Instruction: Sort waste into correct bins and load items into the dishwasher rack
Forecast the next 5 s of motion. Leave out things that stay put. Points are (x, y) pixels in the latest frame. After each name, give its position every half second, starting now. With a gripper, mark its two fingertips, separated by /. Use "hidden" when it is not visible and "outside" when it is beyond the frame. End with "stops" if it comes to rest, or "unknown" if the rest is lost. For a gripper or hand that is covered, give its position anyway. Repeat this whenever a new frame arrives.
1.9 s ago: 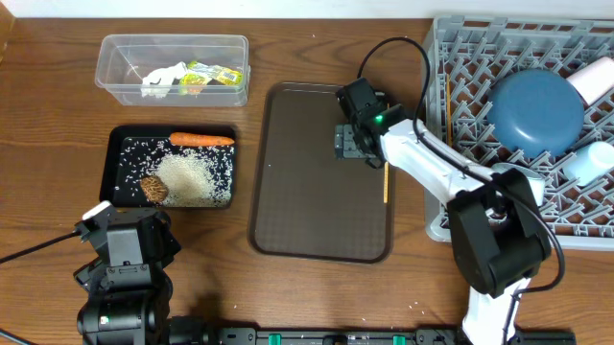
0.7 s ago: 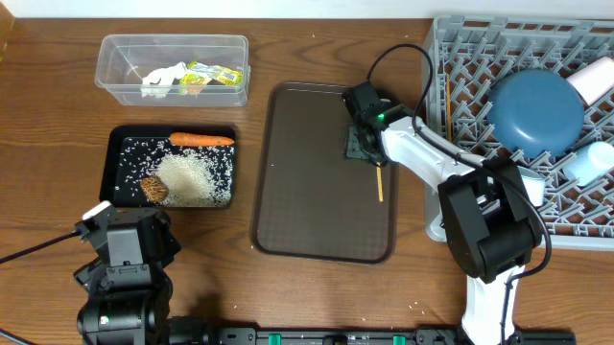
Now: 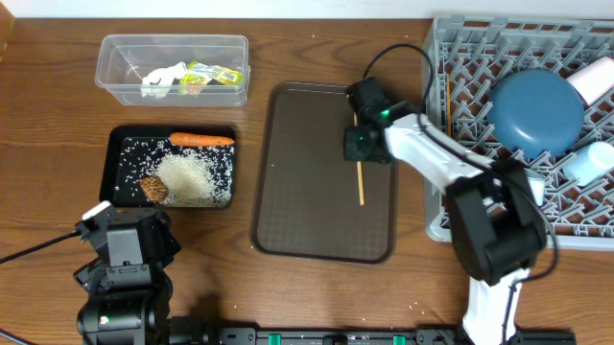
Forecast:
wooden chopstick: (358, 155) (445, 82) (456, 96) (460, 119) stops
robot's right gripper: (359, 149)/(359, 149) (445, 82)/(445, 82) (460, 93)/(460, 93) (448, 89)/(481, 95) (443, 99)/(468, 103) (461, 156)/(480, 160) (418, 221)/(461, 229) (420, 217)/(465, 226) (422, 219)/(467, 229) (412, 195)/(455, 191) (412, 206)/(454, 195)

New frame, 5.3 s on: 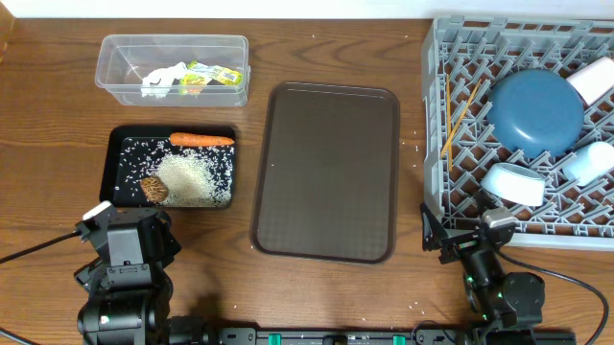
robot's left gripper: (97, 264)/(146, 230) (97, 264)/(146, 230) (97, 264)/(146, 230) (97, 264)/(146, 230) (102, 259)/(153, 228) (103, 259)/(155, 227) (156, 216)/(200, 198) (168, 209)/(211, 197) (169, 192)/(215, 186) (159, 201)/(206, 192) (157, 201)/(205, 192)
robot's right gripper: (425, 203)/(472, 192) (433, 200)/(483, 191) stops

